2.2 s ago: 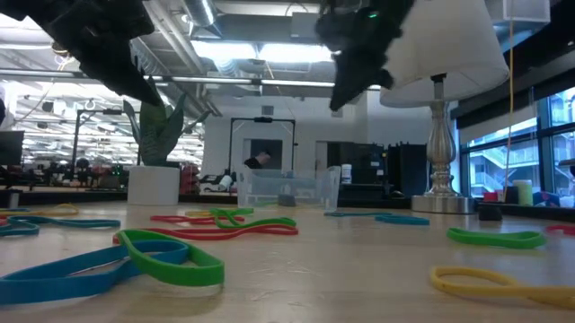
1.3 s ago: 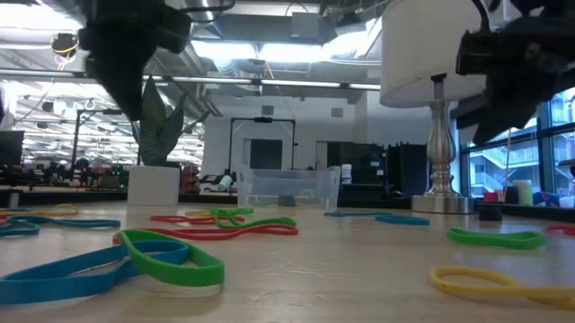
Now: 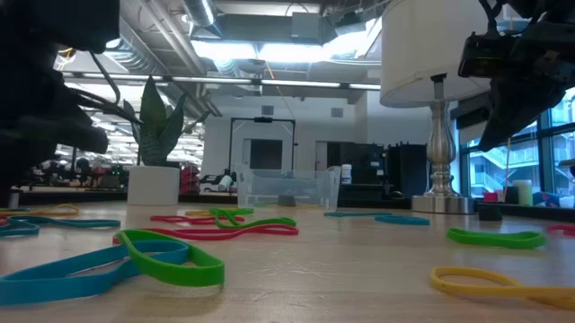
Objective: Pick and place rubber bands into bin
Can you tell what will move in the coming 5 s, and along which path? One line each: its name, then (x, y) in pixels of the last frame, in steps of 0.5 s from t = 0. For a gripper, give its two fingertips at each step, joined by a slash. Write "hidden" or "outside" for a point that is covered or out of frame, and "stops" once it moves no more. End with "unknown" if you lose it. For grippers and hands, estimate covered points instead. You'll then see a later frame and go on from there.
red rubber band: (3, 222) (3, 222) (118, 131) (233, 98) (269, 144) (262, 183) (263, 198) stops
robot's left gripper: outside outside (118, 107)/(118, 107) (259, 61)/(259, 61) (277, 143)/(277, 143) (263, 177)/(267, 176) (274, 145)/(278, 143) (302, 110)/(302, 110) (268, 129)/(268, 129) (212, 130)/(212, 130) (145, 110)/(145, 109)
robot's right gripper: (483, 149)/(483, 149) (482, 148)/(482, 148) (475, 146)/(475, 147) (460, 132)/(460, 133) (456, 132)/(456, 132) (450, 133)/(450, 133) (448, 134)/(448, 134) (448, 134)/(449, 134) (448, 134)/(448, 134) (429, 114)/(429, 114) (392, 182)/(396, 182)

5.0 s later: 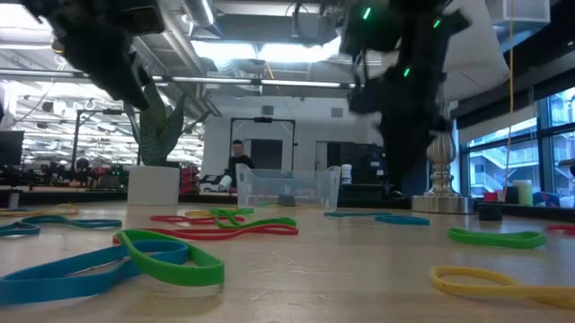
blue rubber band: (402, 220) (403, 220) (361, 149) (284, 120) (275, 158) (270, 184) (269, 190) (268, 196) stops
robot's left gripper: (145, 110)/(145, 109) (134, 105)/(134, 105) (139, 105)/(139, 105) (149, 97)/(149, 97) (148, 102)/(148, 102) (146, 99)/(146, 99) (142, 100)/(142, 100) (134, 84)/(134, 84) (110, 59)/(105, 56) outside outside
robot's right gripper: (392, 182)/(396, 182) (407, 226)/(412, 225) (353, 142)/(354, 143) (288, 114)/(288, 114) (270, 171)/(271, 171) (268, 168)/(278, 170) (277, 112)/(279, 113) (363, 114)/(363, 114) (487, 130)/(487, 130) (532, 137)/(532, 138) (534, 136)/(533, 137)

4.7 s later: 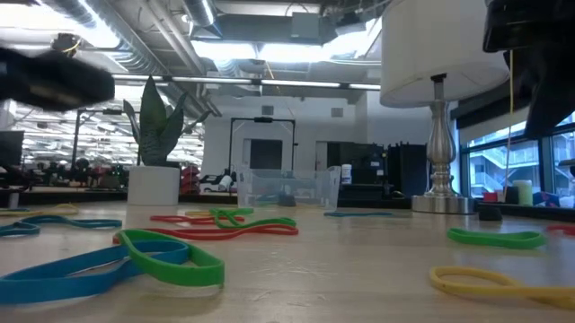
red rubber band: hidden hidden (109, 42) (287, 87) (293, 154) (303, 186) (302, 200) stops
robot's left gripper: outside outside (147, 33)/(147, 32) (286, 67)/(286, 67) (305, 136)/(305, 136) (299, 174)/(301, 174) (295, 150)/(298, 149) (270, 76)/(270, 76) (191, 56)/(191, 56) (149, 74)/(149, 74) (146, 74)/(146, 74)
robot's right gripper: (533, 136)/(533, 137) (534, 136)/(533, 137) (522, 135)/(521, 135) (502, 168)/(502, 168) (447, 174)/(447, 174) (426, 167)/(427, 168) (425, 167)/(426, 167) (441, 170)/(441, 171) (440, 119)/(440, 119) (453, 151)/(452, 152) (471, 187)/(468, 189)

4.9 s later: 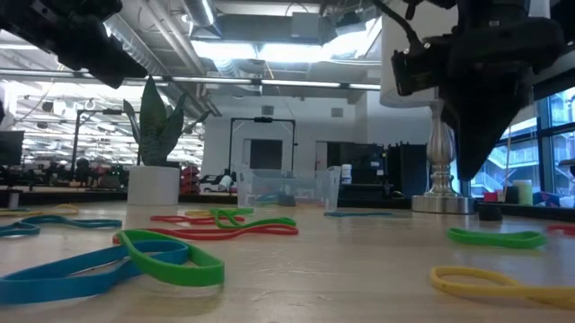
green rubber band: (496, 238) (496, 238) (493, 238) (493, 237) (490, 235) (489, 236) (473, 235) stops
robot's right gripper: (467, 178)/(465, 180) (478, 228)/(471, 226) (483, 247)/(478, 245) (481, 246)/(477, 244) (476, 243)/(476, 243) (475, 243)/(475, 243) (411, 180)/(411, 180) (392, 130)/(392, 130) (509, 202)/(505, 201) (510, 178)/(505, 179) (506, 172)/(499, 173)

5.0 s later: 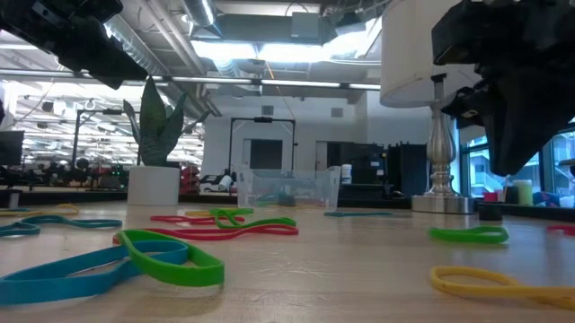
green rubber band: (469, 234) (469, 234) (469, 234) (469, 234) (469, 234) (469, 234) (423, 209) (338, 163) (299, 144) (298, 173) (288, 197)
robot's right gripper: (506, 172)/(499, 173) (471, 158)/(465, 159) (472, 158)/(466, 159) (472, 158)/(465, 159) (444, 217)/(439, 216) (457, 226)/(439, 224) (443, 243)/(442, 243) (287, 96)/(287, 96) (291, 132)/(291, 132) (295, 153)/(302, 153) (295, 131)/(300, 132)

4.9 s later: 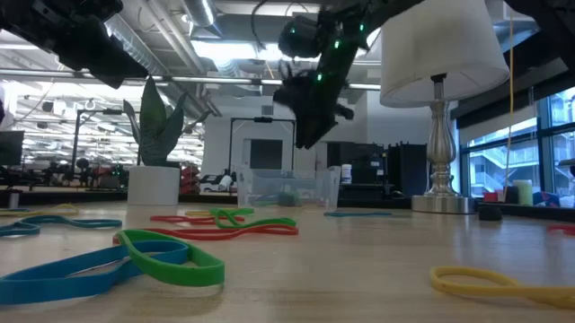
yellow rubber band: (40, 211) (40, 211) (40, 211) (40, 211) (40, 211) (40, 212) (53, 186) (152, 122) (243, 109) (266, 142) (270, 156)
robot's left gripper: (147, 74)/(147, 74) (154, 67)/(154, 67) (207, 60)/(207, 60) (152, 128)/(152, 127) (72, 184)/(80, 184) (49, 216)/(52, 220) (95, 155)/(95, 155) (167, 74)/(167, 74) (256, 71)/(256, 71) (269, 116)/(269, 116) (269, 131)/(269, 131)
robot's right gripper: (298, 146)/(305, 147) (341, 102)/(341, 103) (430, 142)/(431, 142) (455, 158)/(455, 159) (453, 156)/(452, 157) (445, 151)/(445, 151) (444, 150)/(444, 151) (443, 149)/(443, 150) (438, 145)/(438, 146) (426, 143)/(426, 143) (411, 146)/(412, 146)

